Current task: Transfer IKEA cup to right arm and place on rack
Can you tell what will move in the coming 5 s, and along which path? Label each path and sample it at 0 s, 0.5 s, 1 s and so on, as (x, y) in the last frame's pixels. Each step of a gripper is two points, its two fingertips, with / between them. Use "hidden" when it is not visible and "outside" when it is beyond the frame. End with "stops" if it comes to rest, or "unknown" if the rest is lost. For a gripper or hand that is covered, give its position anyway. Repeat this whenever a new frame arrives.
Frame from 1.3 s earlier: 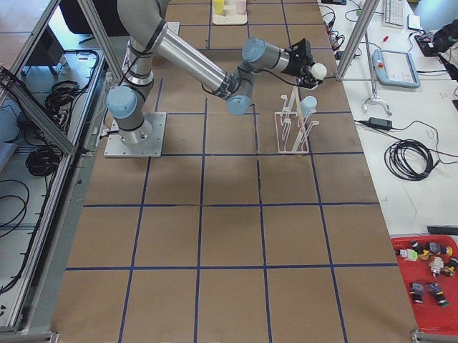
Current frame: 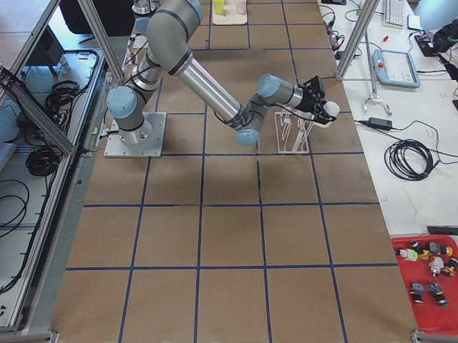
white cup: (328, 114) (320, 121) (313, 129) stops
robot's right gripper: (333, 107)/(336, 119) (327, 111)/(330, 123) (324, 109)/(327, 126) (326, 100)/(330, 117) (323, 82)/(327, 100) (306, 68)/(309, 85) (275, 59)/(277, 75) (255, 48)/(254, 63) (240, 38)/(238, 53) (235, 44)/(233, 58) (235, 44)/(233, 58)

